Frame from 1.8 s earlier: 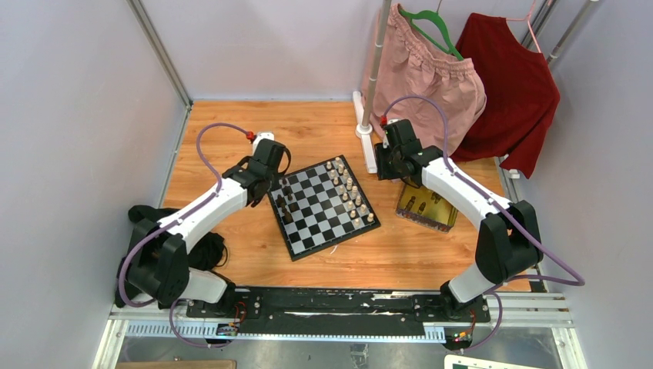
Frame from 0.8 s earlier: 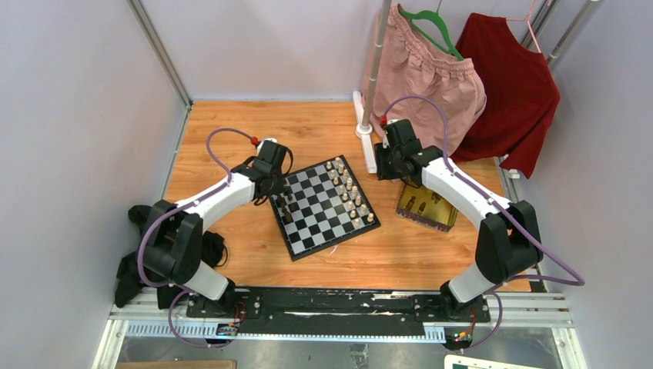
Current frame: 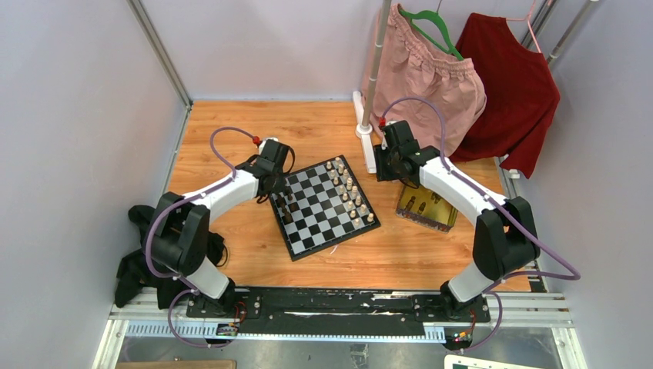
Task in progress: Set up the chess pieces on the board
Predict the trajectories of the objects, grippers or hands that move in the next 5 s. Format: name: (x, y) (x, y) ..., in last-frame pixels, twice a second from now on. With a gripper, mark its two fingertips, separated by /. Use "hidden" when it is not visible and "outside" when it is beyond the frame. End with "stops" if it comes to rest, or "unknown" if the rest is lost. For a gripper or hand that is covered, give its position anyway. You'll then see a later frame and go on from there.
robot's left gripper: (273, 187)/(276, 186) (273, 187)/(276, 187) (271, 188)/(278, 187) (265, 178)/(277, 176) (297, 161)/(316, 164) (306, 170)/(326, 176) (296, 169)/(318, 173) (293, 169)/(315, 173) (287, 170)/(309, 172) (264, 177)/(287, 175) (249, 181)/(270, 176)
robot's right gripper: (378, 176)/(388, 174) (378, 176)/(388, 174) (377, 176)/(387, 175) (378, 176)/(388, 174) (410, 171)/(420, 172) (434, 191)/(442, 193) (422, 198)/(429, 200) (422, 205)/(426, 206) (425, 202)/(425, 202) (427, 192)/(427, 192) (375, 195)/(376, 195)

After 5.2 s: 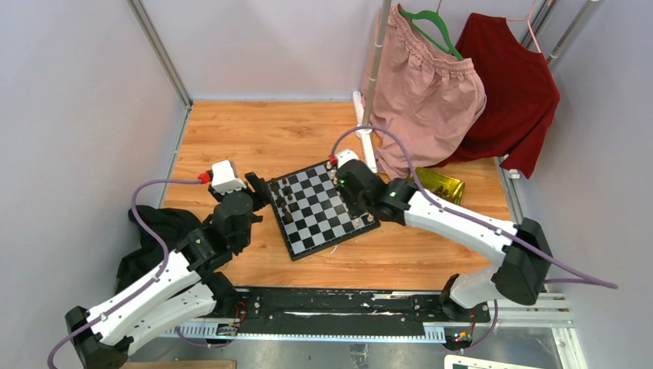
robot's left gripper: (240, 184)/(261, 177) (224, 190)/(245, 181) (220, 193)/(239, 184) stops
robot's right gripper: (350, 203)/(350, 203) (312, 223)/(312, 222) (299, 217)/(299, 217) (301, 213)/(301, 212) (300, 216)/(300, 216) (300, 218)/(301, 218) (301, 221)/(302, 220) (298, 224)/(305, 217) (297, 215)/(304, 207) (298, 223)/(305, 216) (302, 221)/(304, 219)

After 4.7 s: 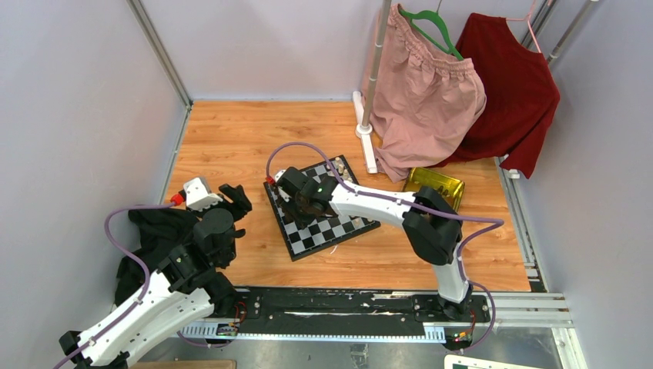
robot's left gripper: (220, 194)/(239, 184) (220, 194)/(239, 184) (218, 194)/(237, 184) (218, 194)/(237, 184) (218, 194)/(237, 184) (218, 195)/(237, 185) (218, 195)/(237, 185) (214, 198)/(238, 186) (218, 191)/(248, 177) (238, 186)/(267, 175) (241, 191)/(270, 181)
robot's right gripper: (299, 223)/(305, 217) (301, 220)/(301, 220) (299, 223)/(299, 223) (293, 224)/(293, 223) (291, 226)/(291, 226) (288, 230)/(292, 225) (288, 231)/(292, 225) (291, 224)/(296, 217) (347, 188)/(360, 181) (406, 176)/(419, 176) (419, 181)/(431, 183)

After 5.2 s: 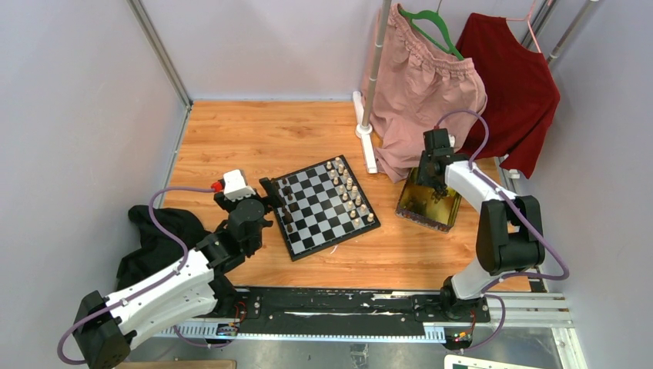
robot's left gripper: (242, 191)/(272, 181) (243, 190)/(272, 181) (244, 190)/(273, 181) (244, 190)/(273, 181) (243, 191)/(272, 182) (239, 191)/(268, 181) (232, 193)/(261, 181) (222, 197)/(249, 183) (220, 199)/(247, 185) stops
robot's right gripper: (422, 183)/(433, 186) (427, 186)/(438, 189) (430, 187)/(441, 190) (431, 189)/(439, 191) (434, 190)/(434, 190) (427, 178)/(427, 178) (373, 172)/(373, 172) (320, 197)/(321, 197) (306, 206)/(307, 206) (299, 210)/(299, 210) (293, 214)/(294, 213)

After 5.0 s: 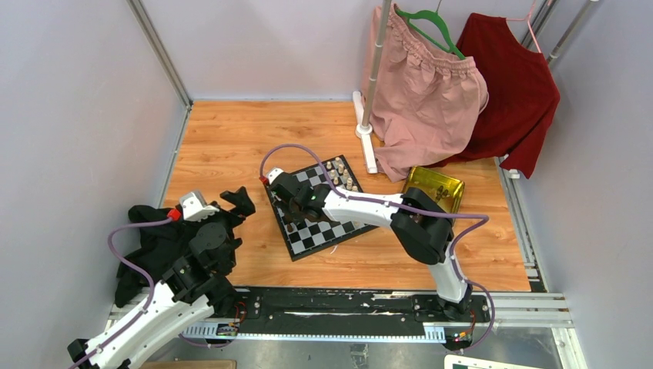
robot's left gripper: (215, 201)/(242, 186) (215, 202)/(242, 188) (215, 202)/(242, 188) (215, 202)/(242, 188) (217, 203)/(244, 188) (220, 202)/(247, 188) (226, 203)/(253, 190) stops
robot's right gripper: (293, 214)/(294, 213) (294, 213)/(294, 213) (295, 213)/(295, 212) (292, 219)/(300, 210) (295, 213)/(302, 206) (366, 169)/(375, 166) (439, 189)/(450, 192) (437, 199)/(447, 202) (435, 198)/(445, 201) (436, 196)/(443, 199) (437, 196)/(438, 197)

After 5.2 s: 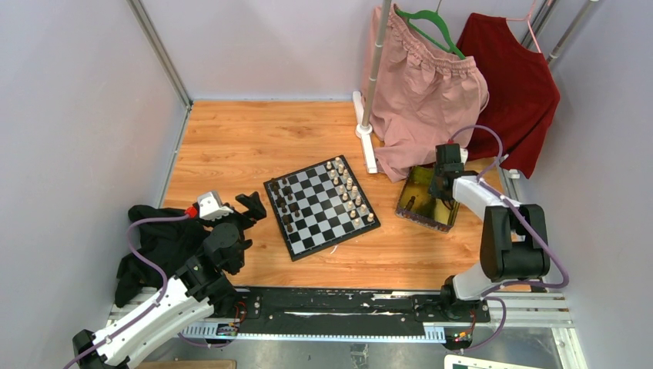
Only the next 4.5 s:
robot's right gripper: (435, 194)/(437, 195) (411, 191)/(413, 191) (352, 204)/(354, 203) (313, 223)/(314, 222) (299, 223)/(301, 221) (298, 225)/(299, 223) (299, 224)/(301, 223) (298, 225)/(301, 222) (298, 228)/(305, 221) (320, 213)/(329, 207)

